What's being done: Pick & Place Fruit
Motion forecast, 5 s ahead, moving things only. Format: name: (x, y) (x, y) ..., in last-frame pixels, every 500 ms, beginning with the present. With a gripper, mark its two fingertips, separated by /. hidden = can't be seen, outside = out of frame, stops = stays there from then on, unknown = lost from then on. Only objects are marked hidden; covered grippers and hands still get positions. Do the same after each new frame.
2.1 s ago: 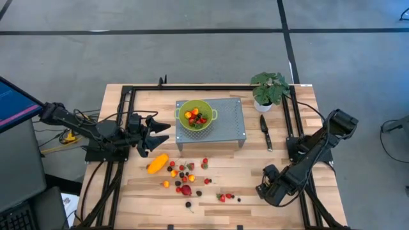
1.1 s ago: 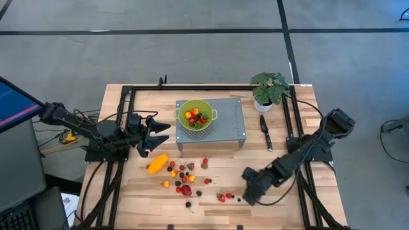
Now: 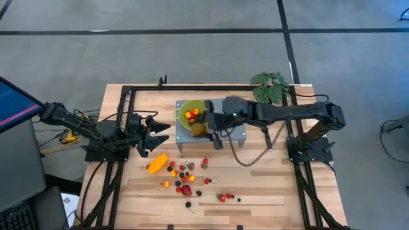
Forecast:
brown kiwi: (199, 128) (199, 109) (201, 108) (202, 117) (202, 120) stops
robot's left gripper: (171, 126)/(169, 136) (171, 126)/(169, 136) (171, 126)/(169, 136) (171, 126)/(169, 136) (171, 126)/(169, 136) (171, 126)/(169, 136) (170, 126)/(168, 138) (178, 151)/(175, 165) (174, 178)/(170, 189) (164, 184)/(163, 194) (165, 181)/(165, 190)
robot's right gripper: (193, 135)/(191, 125) (192, 113)/(193, 104) (194, 114)/(195, 104) (195, 120)/(196, 107) (234, 155)/(233, 140) (249, 159)/(249, 145) (251, 153)/(252, 140) stops

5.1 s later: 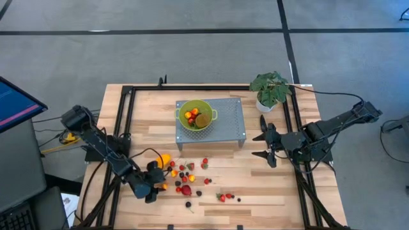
yellow-orange cherry: (164, 186) (164, 185) (167, 183) (169, 155) (175, 129) (184, 115) (187, 112) (187, 115) (186, 118) stops
robot's left gripper: (165, 181)/(165, 190) (165, 182)/(165, 189) (166, 187)/(166, 191) (175, 156)/(174, 161) (171, 109)/(172, 114) (187, 106)/(189, 110) (191, 110)/(192, 114) (190, 109)/(193, 115) (194, 131)/(194, 140) (183, 175)/(179, 182) (159, 189)/(157, 194)

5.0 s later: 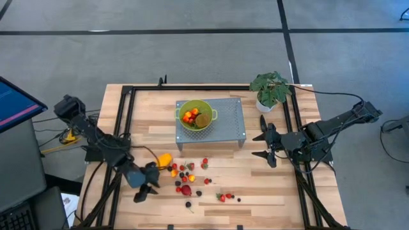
red strawberry: hidden hidden (150, 167) (150, 167) (150, 167) (154, 169) (161, 170) (167, 172) (169, 130) (180, 105) (193, 108)
robot's left gripper: (159, 189)/(157, 194) (133, 195)/(134, 199) (136, 181)/(137, 184) (139, 169)/(140, 173) (145, 165)/(146, 168) (145, 168)/(145, 168) (146, 177)/(146, 177) (168, 173)/(168, 173) (173, 128)/(173, 128) (186, 105)/(186, 105) (193, 109)/(194, 109)

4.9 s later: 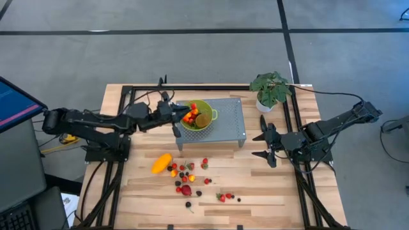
red strawberry: (193, 106) (194, 115) (194, 117) (194, 118) (192, 121) stops
robot's left gripper: (193, 108)/(194, 108) (192, 114)/(192, 114) (191, 116)/(191, 116) (190, 115)/(191, 118) (183, 103)/(188, 112) (188, 135)/(187, 146) (185, 173)/(182, 183) (181, 173)/(178, 181) (177, 170)/(174, 178) stops

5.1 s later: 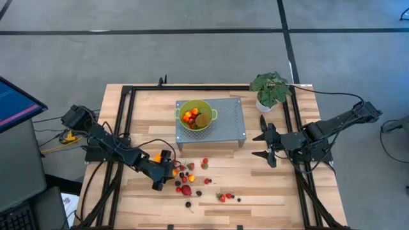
yellow-orange cherry: (174, 172) (176, 162) (177, 152) (179, 139) (186, 117) (188, 115) (188, 119) (188, 123) stops
robot's left gripper: (176, 169)/(174, 178) (178, 172)/(176, 178) (180, 169)/(178, 176) (180, 127)/(182, 135) (187, 108)/(191, 115) (190, 111)/(193, 117) (189, 114)/(194, 125) (187, 149)/(187, 161) (178, 158)/(177, 168) stops

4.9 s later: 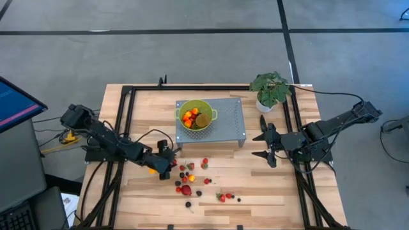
red cherry: (174, 162) (174, 162) (175, 162) (175, 161) (184, 153) (187, 114) (190, 118) stops
robot's left gripper: (175, 156)/(176, 165) (175, 157)/(176, 166) (175, 159)/(176, 164) (177, 159)/(177, 164) (188, 149)/(187, 156) (188, 111)/(190, 117) (192, 112)/(195, 118) (193, 125)/(195, 135) (187, 159)/(186, 169) (178, 162)/(177, 170) (171, 161)/(171, 169)

